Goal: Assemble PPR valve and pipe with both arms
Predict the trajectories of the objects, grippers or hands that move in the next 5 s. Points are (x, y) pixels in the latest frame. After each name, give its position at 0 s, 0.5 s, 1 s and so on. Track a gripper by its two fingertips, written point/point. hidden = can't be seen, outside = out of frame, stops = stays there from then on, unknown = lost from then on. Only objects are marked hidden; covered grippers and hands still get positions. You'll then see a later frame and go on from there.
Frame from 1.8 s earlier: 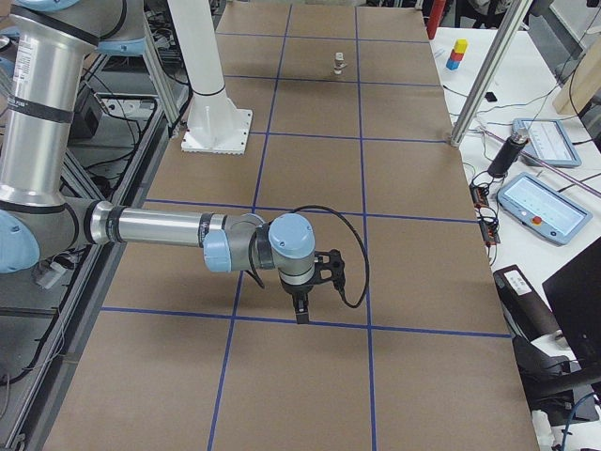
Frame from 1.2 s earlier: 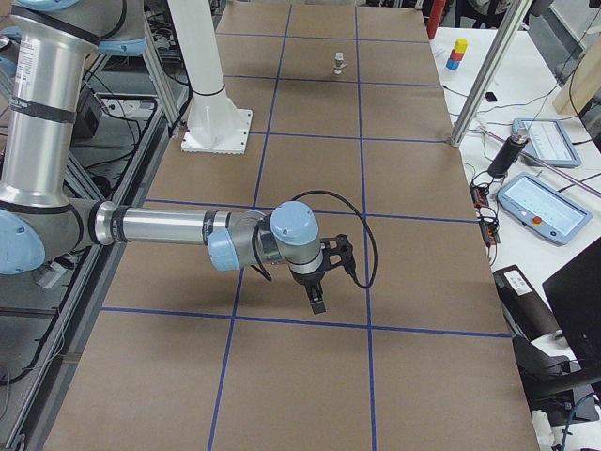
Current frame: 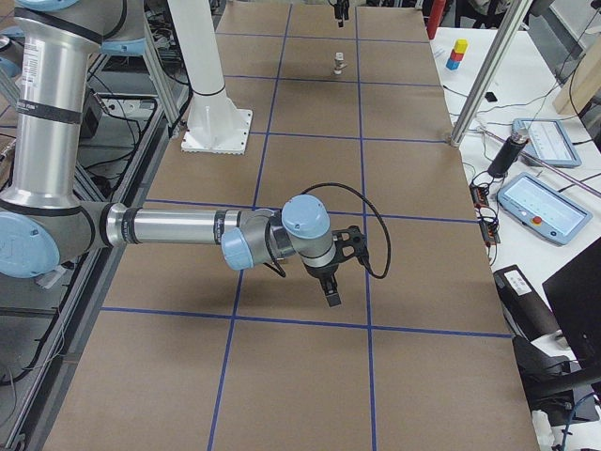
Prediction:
white PPR valve: (339, 63) (339, 63) (339, 63) (339, 63) (340, 62) (341, 63) (338, 85) (335, 107) (331, 120) (327, 128) (327, 128)
robot's left gripper: (344, 26)/(339, 33) (340, 50)/(336, 59) (340, 59)/(337, 68) (339, 61)/(337, 69) (338, 62)/(337, 67) (340, 64)/(340, 69) (337, 92)/(338, 98) (334, 112)/(336, 118) (328, 121)/(330, 127) (326, 124)/(328, 132) (325, 121)/(328, 134)

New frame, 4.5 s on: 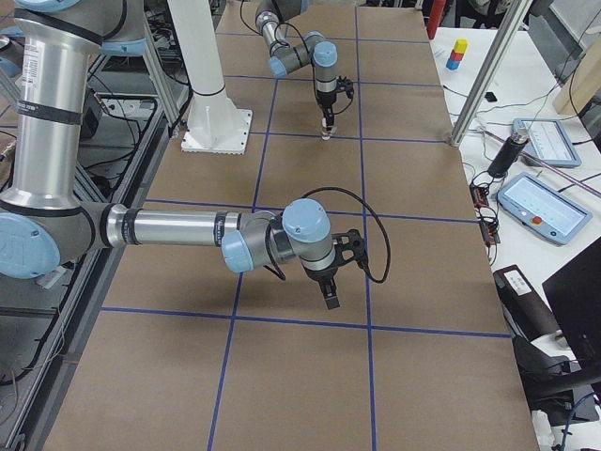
robot's left gripper: (326, 124)/(328, 132) (325, 121)/(328, 134) (330, 93)/(330, 105) (341, 43)/(336, 55) outside/(347, 2) outside stops
robot's right gripper: (325, 270)/(334, 301) (325, 271)/(334, 302) (325, 270)/(334, 301) (325, 258)/(333, 288) (322, 235)/(327, 263) (309, 232)/(313, 259) (283, 239)/(287, 264) (277, 240)/(280, 263) (273, 244)/(277, 266) (273, 253)/(276, 266) (274, 250)/(277, 263)

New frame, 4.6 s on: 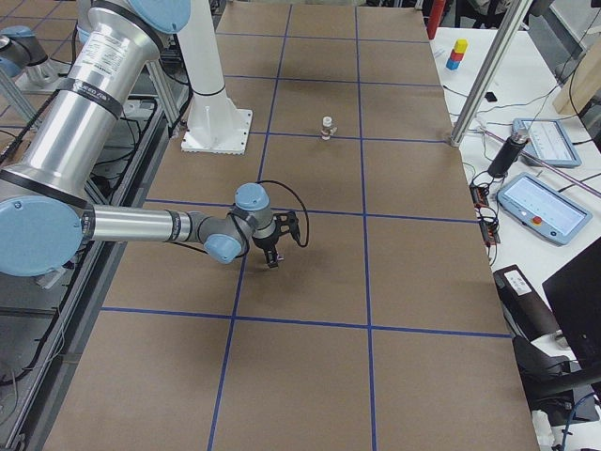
small metal pipe fitting: (276, 257) (280, 254) (283, 251) (292, 237) (315, 195) (339, 152) (343, 125) (337, 117) (329, 114) stops
robot's right gripper: (273, 252)/(276, 265) (274, 250)/(277, 263) (276, 252)/(278, 259) (290, 239)/(291, 246) (323, 206)/(324, 213) (341, 147)/(341, 153) (342, 110)/(341, 115) (332, 104)/(331, 108) (328, 109)/(327, 113) stops

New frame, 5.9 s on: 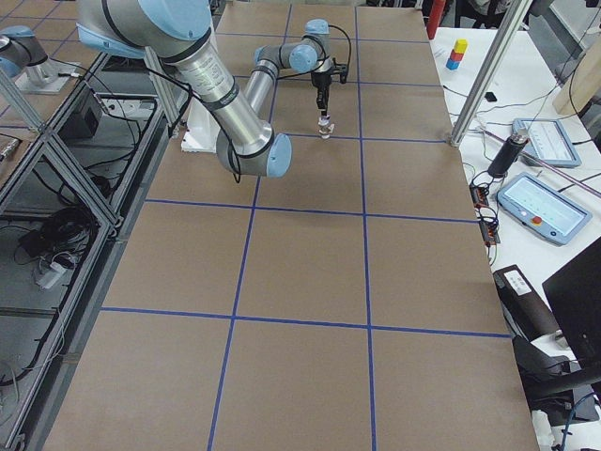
robot's right gripper: (325, 112)/(324, 116) (325, 114)/(324, 118) (326, 108)/(323, 119) (332, 99)/(330, 112) (361, 98)/(362, 113) (386, 144)/(395, 163) (367, 222)/(379, 247) (331, 278)/(337, 308) (324, 294)/(326, 327) stops

